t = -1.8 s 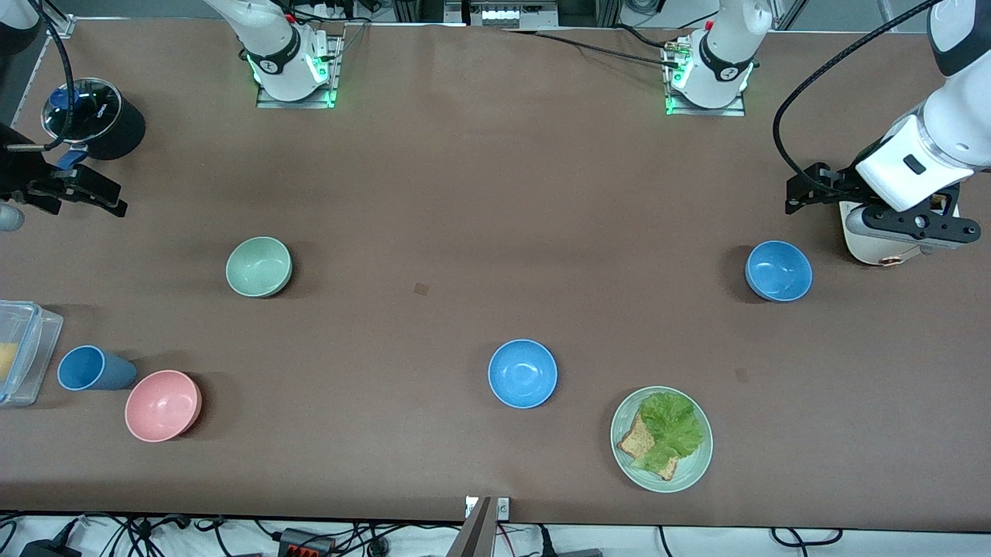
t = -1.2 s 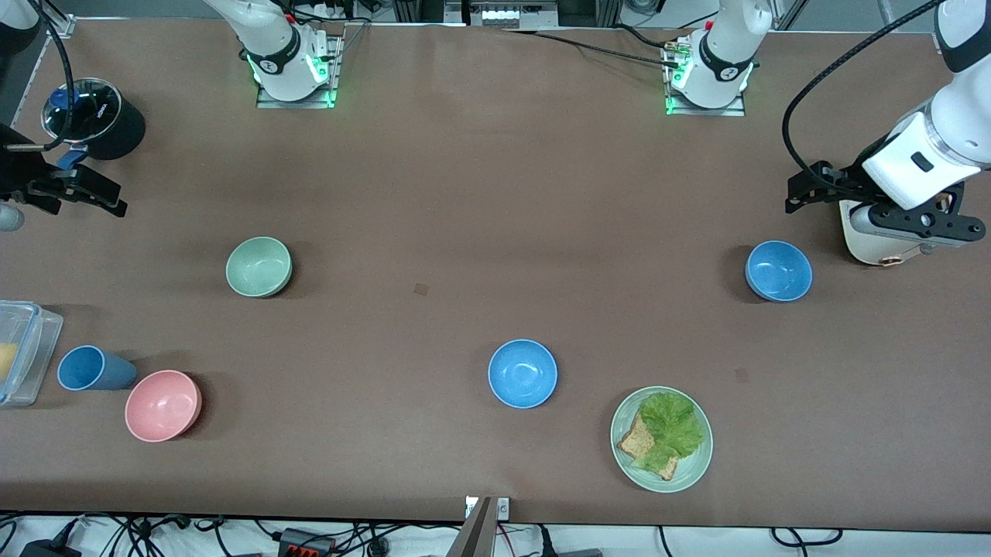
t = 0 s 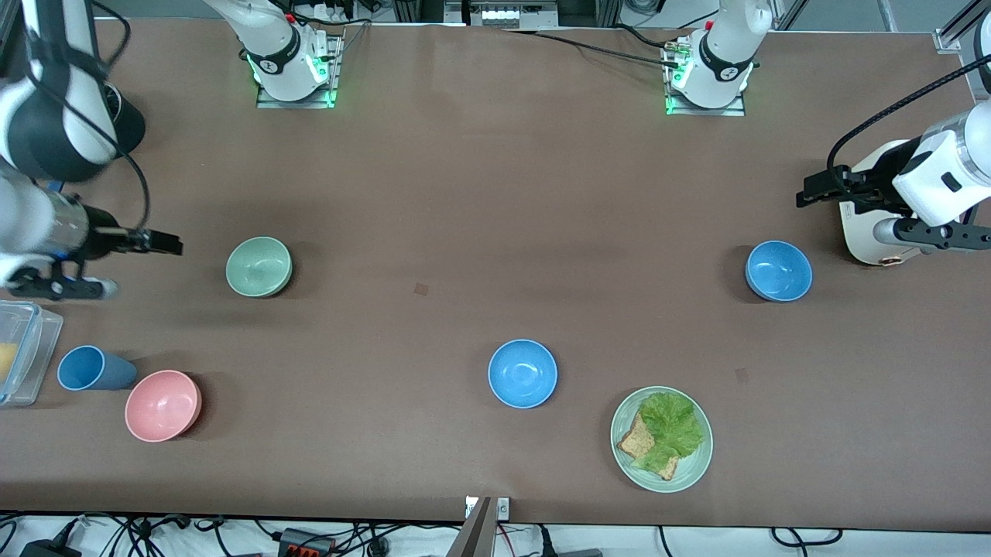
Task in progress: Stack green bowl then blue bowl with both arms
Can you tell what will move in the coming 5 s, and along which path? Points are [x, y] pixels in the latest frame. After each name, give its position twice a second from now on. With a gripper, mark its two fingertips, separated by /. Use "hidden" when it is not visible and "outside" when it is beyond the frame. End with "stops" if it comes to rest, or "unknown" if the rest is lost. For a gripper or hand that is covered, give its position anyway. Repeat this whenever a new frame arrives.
green bowl: [259, 266] [259, 266] [259, 266] [263, 267] [269, 267] [319, 264] [402, 243] [443, 234] [457, 234] [471, 234] [472, 234]
robot's left gripper: [798, 202]/[852, 208] [795, 193]/[848, 200] [788, 200]/[840, 208] [784, 212]/[833, 224] [771, 211]/[819, 224] [763, 207]/[809, 219] [783, 234]/[826, 247] [788, 261]/[820, 273] [796, 274]/[821, 286] [800, 281]/[818, 290] [803, 283]/[812, 287]
robot's right gripper: [126, 246]/[177, 248] [180, 269]/[224, 271] [203, 273]/[242, 273] [219, 267]/[244, 267] [233, 263]/[235, 263] [276, 269]/[277, 269] [372, 242]/[374, 241] [432, 238]/[434, 238] [441, 235]/[444, 234] [424, 244]/[456, 240] [291, 269]/[343, 273]

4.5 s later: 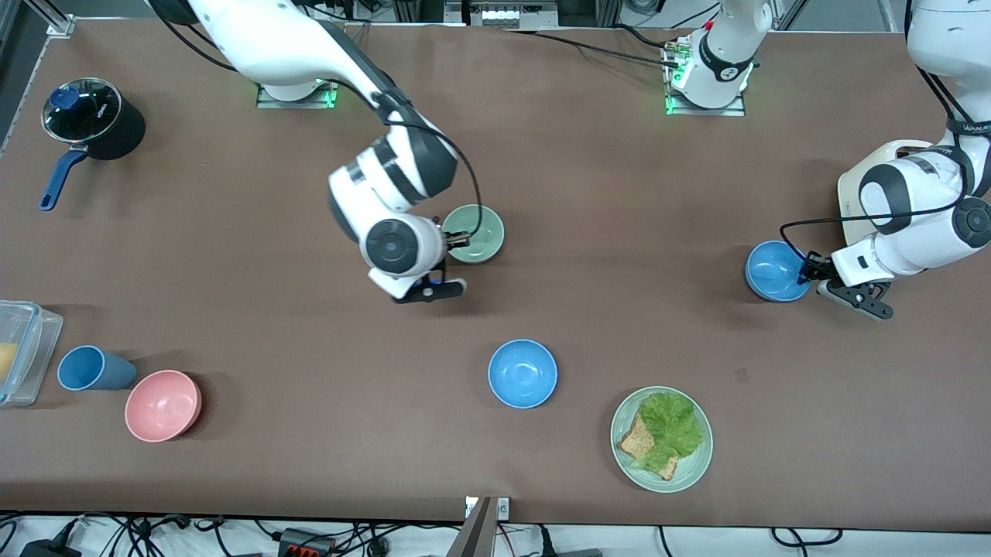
blue bowl: [779, 271] [770, 269] [761, 266] [741, 259] [674, 237] [575, 224] [516, 224] [488, 227] [476, 230] stops
robot's left gripper: [800, 281]/[818, 290] [803, 283]/[812, 287] [803, 285]/[805, 286] [772, 276]/[774, 277] [708, 252]/[710, 253] [597, 219]/[599, 219] [530, 209]/[532, 208] [509, 212]/[511, 211] [501, 215]/[503, 214] stops
robot's right gripper: [417, 245]/[453, 241] [274, 272]/[327, 276] [176, 278]/[231, 288] [80, 267]/[135, 279] [28, 260]/[89, 264] [42, 254]/[103, 258] [49, 238]/[109, 242] [49, 238]/[110, 241] [54, 239]/[115, 241] [61, 233]/[121, 235] [57, 225]/[119, 227]

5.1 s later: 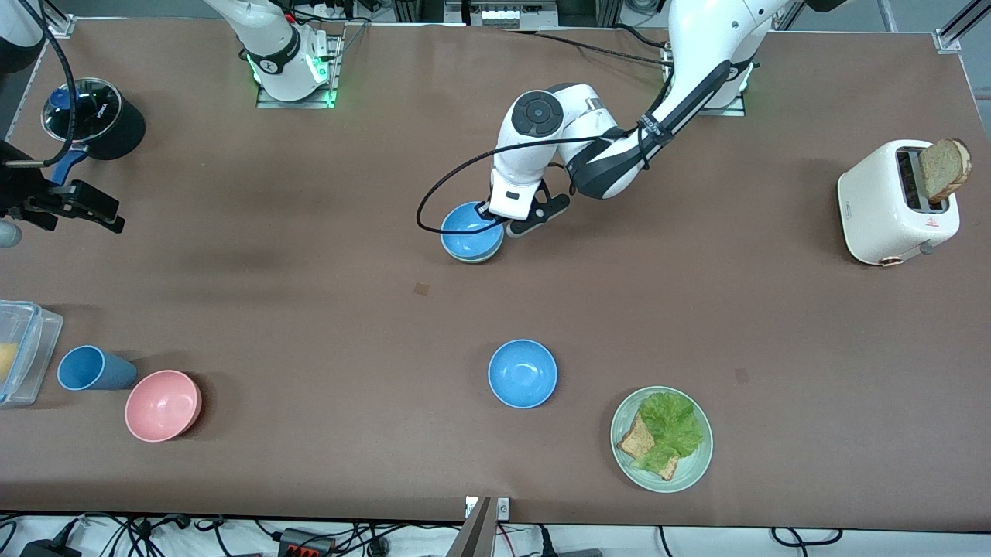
robot's left gripper: [495, 217]/[503, 213] [504, 229]/[512, 224] [550, 243]/[560, 239] [594, 246]/[607, 242] [649, 249]/[683, 251] [718, 260]/[763, 285] [781, 271]/[830, 301] [795, 261]/[848, 283] [792, 266]/[847, 274] [803, 246]/[859, 251] [797, 236]/[851, 236]

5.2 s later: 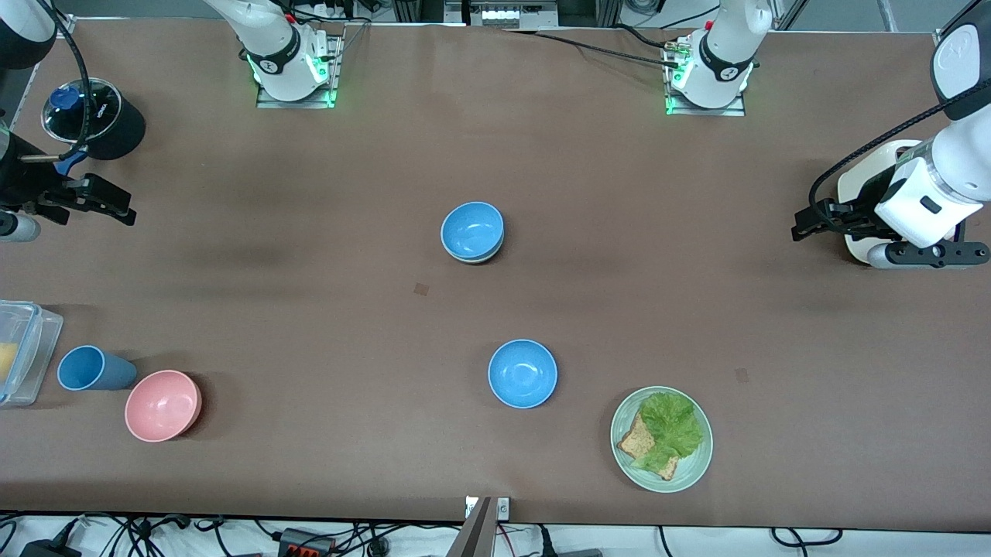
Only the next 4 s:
robot's left gripper: [795, 235]/[849, 236] [792, 228]/[847, 229] [790, 220]/[846, 222] [792, 218]/[849, 221] [797, 217]/[853, 220] [802, 210]/[864, 209] [798, 212]/[858, 210] [794, 212]/[854, 210] [789, 210]/[847, 209]
robot's right gripper: [69, 219]/[130, 219] [69, 217]/[130, 218] [68, 211]/[129, 211] [70, 209]/[131, 209] [72, 212]/[132, 213] [75, 204]/[136, 204] stops

